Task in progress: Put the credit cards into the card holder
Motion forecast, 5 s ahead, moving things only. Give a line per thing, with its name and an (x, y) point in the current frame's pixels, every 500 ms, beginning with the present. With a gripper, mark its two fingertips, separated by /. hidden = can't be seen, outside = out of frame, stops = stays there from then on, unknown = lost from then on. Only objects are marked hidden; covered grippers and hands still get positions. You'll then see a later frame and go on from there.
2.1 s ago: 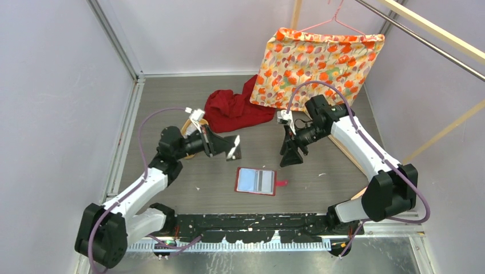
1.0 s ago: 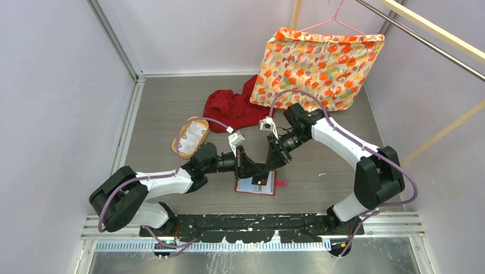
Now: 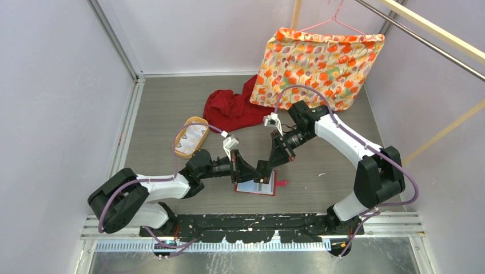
black credit card: (263, 172) (254, 174) (250, 177) (250, 177) (250, 178) stops
robot's left gripper: (261, 175)/(261, 175) (250, 174)/(250, 174) (249, 181)/(249, 181) (249, 179)/(249, 178) (249, 180)/(249, 180) (248, 181)/(249, 181) (249, 183)/(249, 183) stops
robot's right gripper: (267, 168)/(267, 167) (276, 166)/(276, 157) (274, 173)/(274, 173) (273, 178)/(273, 178) stops

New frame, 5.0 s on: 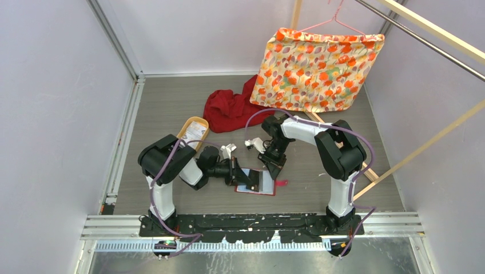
robot's right gripper: (273, 179)/(274, 178) (273, 179)/(274, 178) (273, 179)/(274, 178) (273, 179)/(274, 178) (268, 175)/(269, 173) (262, 167)/(263, 165) (260, 169)/(261, 169) (260, 173)/(261, 173) stops

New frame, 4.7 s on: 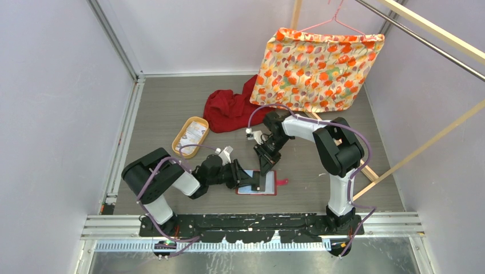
black credit card: (259, 181) (259, 181) (262, 181) (266, 181) (267, 181) (267, 181) (269, 181) (272, 181) stops
robot's left gripper: (252, 182)/(255, 181) (253, 183)/(256, 182) (256, 183)/(258, 183) (261, 184)/(262, 183) (259, 181)/(263, 180) (255, 180)/(256, 180) (260, 181)/(260, 181) (265, 181)/(265, 181) (264, 181)/(266, 181) (261, 174)/(261, 174) (262, 182)/(263, 182)
robot's right gripper: (262, 174)/(263, 174) (262, 175)/(264, 174) (273, 173)/(273, 173) (273, 176)/(274, 175) (278, 170)/(278, 169) (280, 170)/(280, 170) (281, 174)/(281, 174) (281, 176)/(282, 176) (282, 173)/(282, 173) (283, 164)/(283, 163) (282, 174)/(282, 173)

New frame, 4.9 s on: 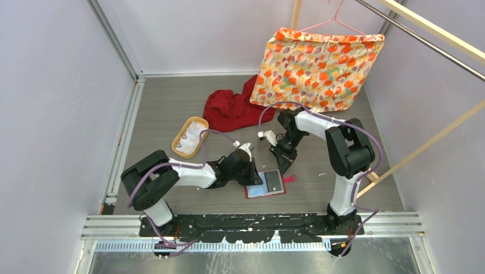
robot's left gripper: (262, 182)/(262, 182) (267, 181)/(267, 181) (254, 174)/(256, 174) (221, 152)/(241, 155) (200, 140)/(220, 136) (189, 133)/(197, 125) (187, 122)/(195, 110) (190, 127)/(199, 117) (189, 133)/(197, 123) (191, 136)/(200, 125) (192, 135)/(201, 126)
robot's right gripper: (282, 173)/(282, 173) (281, 176)/(281, 176) (282, 166)/(283, 165) (281, 152)/(287, 138) (279, 147)/(288, 128) (277, 146)/(285, 131) (285, 142)/(295, 132) (289, 142)/(299, 133) stops

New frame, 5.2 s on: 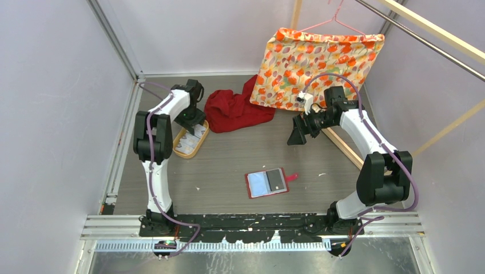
robot's left gripper: (193, 134)/(200, 126) (191, 136)/(198, 127) (191, 135)/(198, 126) (191, 137)/(198, 129) (191, 136)/(198, 127) (192, 136)/(199, 127) (194, 134)/(200, 125) (195, 133)/(201, 125) (198, 130)/(203, 121) (200, 128)/(205, 120) (202, 118)/(203, 113)

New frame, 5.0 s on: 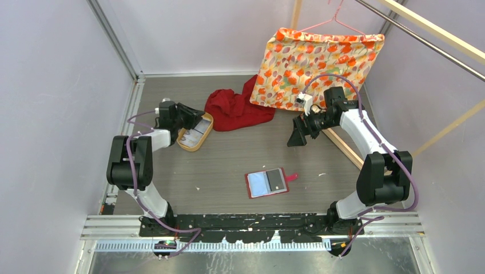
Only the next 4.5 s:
robot's left gripper: (202, 117)/(203, 113) (202, 120)/(204, 115) (187, 104)/(204, 91) (187, 122)/(200, 106) (188, 134)/(200, 121) (190, 134)/(202, 122) (191, 135)/(201, 123) (194, 132)/(202, 122) stops

